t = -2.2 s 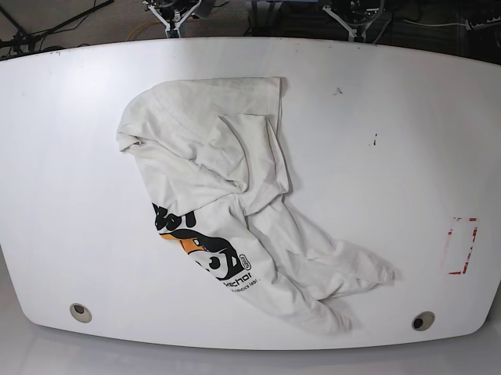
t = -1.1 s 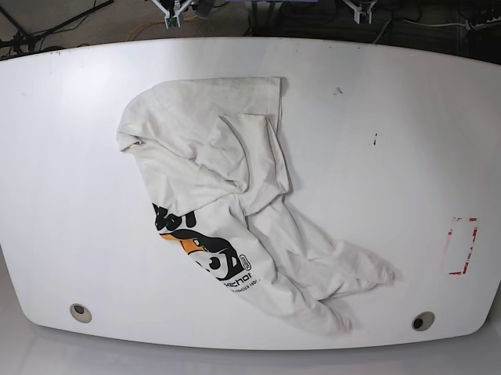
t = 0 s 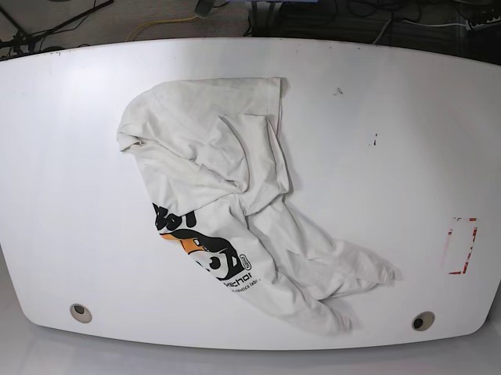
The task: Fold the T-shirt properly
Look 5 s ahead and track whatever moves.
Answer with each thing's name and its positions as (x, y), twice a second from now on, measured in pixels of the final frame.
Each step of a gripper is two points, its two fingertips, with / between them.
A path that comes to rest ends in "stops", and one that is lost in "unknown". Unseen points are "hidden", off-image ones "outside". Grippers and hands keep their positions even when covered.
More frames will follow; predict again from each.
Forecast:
white printed T-shirt: (239, 195) (239, 195) (239, 195) (239, 195) (239, 195) (239, 193) (228, 178) (221, 169) stops
robot's left gripper: outside (417, 20)/(402, 17) (429, 50)/(399, 45) (430, 77)/(400, 72) (424, 110)/(395, 105) (433, 136)/(404, 134) (434, 177)/(406, 180) (421, 231)/(396, 236) (400, 248)/(377, 254) (381, 239)/(358, 245) (355, 240)/(355, 240)
robot's right gripper: outside (149, 29)/(135, 29) (172, 90)/(152, 94) (142, 114)/(117, 113) (149, 112)/(126, 109) (161, 113)/(160, 113) (145, 95)/(144, 95) (139, 83)/(138, 83) (141, 84)/(139, 84) (141, 90)/(139, 90) (140, 91)/(139, 91)

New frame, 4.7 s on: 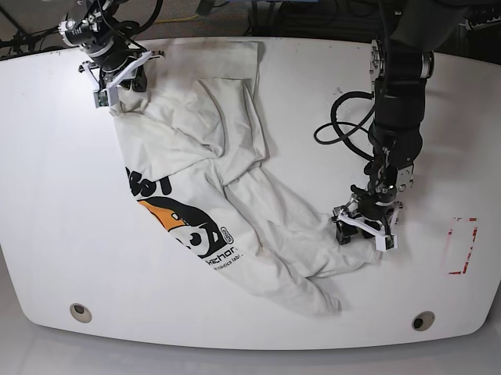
white printed T-shirt: (221, 169) (222, 169) (244, 161) (260, 155) (267, 153) (272, 151) stops
robot's left gripper: (369, 240)/(348, 245) (358, 232)/(357, 232) (398, 194)/(397, 194) (417, 160)/(416, 160) (432, 150)/(431, 150) (452, 147)/(427, 146) (476, 153)/(453, 159) (457, 150)/(434, 152) (456, 142)/(433, 143) (438, 139)/(435, 138) (447, 148)/(447, 148)
robot's right gripper: (141, 91)/(139, 91) (141, 91)/(139, 91) (142, 95)/(141, 96) (144, 105)/(143, 105) (146, 128)/(145, 128) (147, 126)/(146, 126) (148, 124)/(147, 124) (148, 122)/(147, 122) (149, 122)/(148, 122) (149, 122)/(148, 122) (148, 116)/(146, 116)

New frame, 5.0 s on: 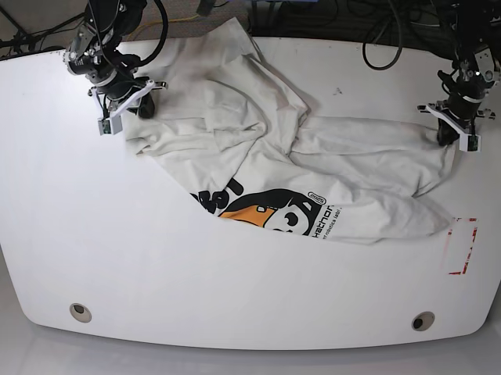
white printed T-shirt: (274, 148) (262, 175) (271, 223) (321, 291) (337, 344) (314, 293) (287, 226) (292, 202) (297, 187) stops
robot's left gripper: (447, 148)/(447, 148) (440, 213)/(439, 213) (464, 273)/(463, 273) (499, 334)/(499, 334) outside outside (472, 240)/(471, 240) (463, 181)/(462, 181) (463, 150)/(462, 149) stops
robot's right gripper: (148, 116)/(146, 116) (130, 172)/(128, 172) (113, 243)/(112, 243) (109, 322)/(108, 322) outside (101, 319)/(100, 319) (106, 228)/(105, 228) (118, 169)/(117, 169) (126, 148)/(121, 149) (175, 140)/(144, 151) (200, 144)/(172, 153)

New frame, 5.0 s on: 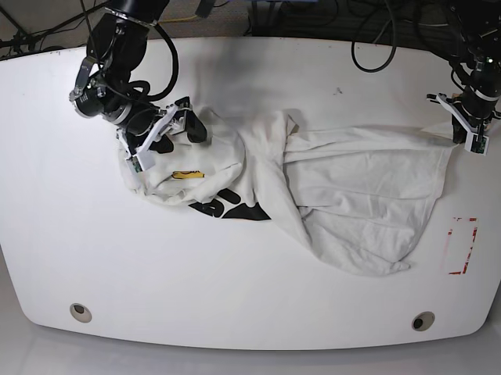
white printed T-shirt: (297, 185) (297, 185) (297, 184) (299, 185) (280, 194) (253, 204) stops
robot's left gripper: (461, 147)/(460, 147) (455, 148)/(454, 148) (455, 149)/(454, 149) (455, 149)/(455, 149) (459, 163)/(458, 163) (457, 189)/(456, 189) (454, 186)/(454, 186) stops
robot's right gripper: (200, 144)/(172, 153) (231, 144)/(204, 154) (223, 151)/(222, 151) (215, 191)/(214, 192) (171, 244)/(171, 244) (115, 295)/(115, 295) (111, 321)/(98, 314) (110, 266)/(89, 261) (115, 192)/(94, 189) (129, 141)/(110, 135) (147, 143)/(135, 139)

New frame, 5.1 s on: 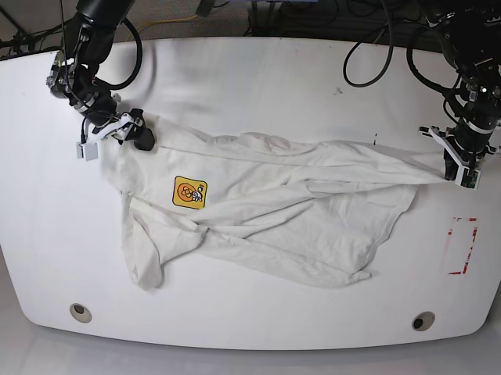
white printed T-shirt: (254, 201) (254, 201) (261, 196) (267, 191) (274, 197) (279, 249) (285, 300) (270, 277) (256, 255) (248, 228) (265, 190)
robot's left gripper: (453, 183)/(452, 183) (453, 183)/(452, 183) (444, 180)/(443, 180) (451, 166)/(451, 166) (463, 234)/(462, 234) (475, 295)/(474, 295) (493, 359)/(492, 360) outside outside (472, 241)/(471, 241) (462, 153)/(462, 153)
robot's right gripper: (147, 151)/(133, 147) (143, 154)/(135, 152) (145, 139)/(144, 139) (145, 114)/(144, 115) (116, 188)/(115, 188) (98, 269)/(97, 269) (89, 360)/(88, 360) outside (70, 313)/(70, 313) (88, 223)/(87, 223) (114, 156)/(113, 156)

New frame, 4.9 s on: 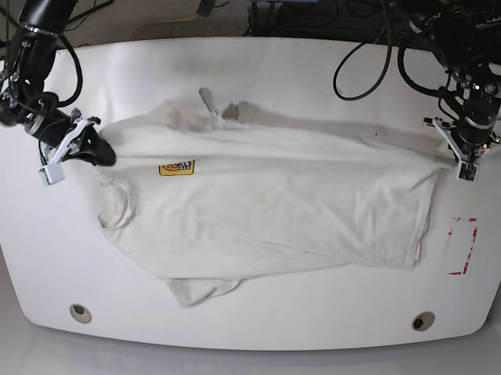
white printed T-shirt: (263, 195) (274, 169) (276, 160) (276, 160) (276, 160) (276, 160) (276, 160) (276, 160) (276, 160) (276, 162) (278, 168)
robot's left gripper: (466, 169)/(465, 169) (476, 110)/(475, 109) (476, 108)/(457, 103) (480, 135)/(460, 132) (496, 166)/(476, 164) (495, 163)/(476, 161) (491, 169)/(472, 168) (493, 198)/(464, 206) (463, 202)/(435, 207) (457, 200)/(430, 206) (428, 210)/(427, 211)
robot's right gripper: (106, 166)/(105, 166) (119, 117)/(118, 117) (129, 113)/(108, 118) (108, 170)/(89, 168) (116, 220)/(94, 218) (126, 231)/(104, 225) (162, 233)/(139, 229) (161, 229)/(154, 228) stops

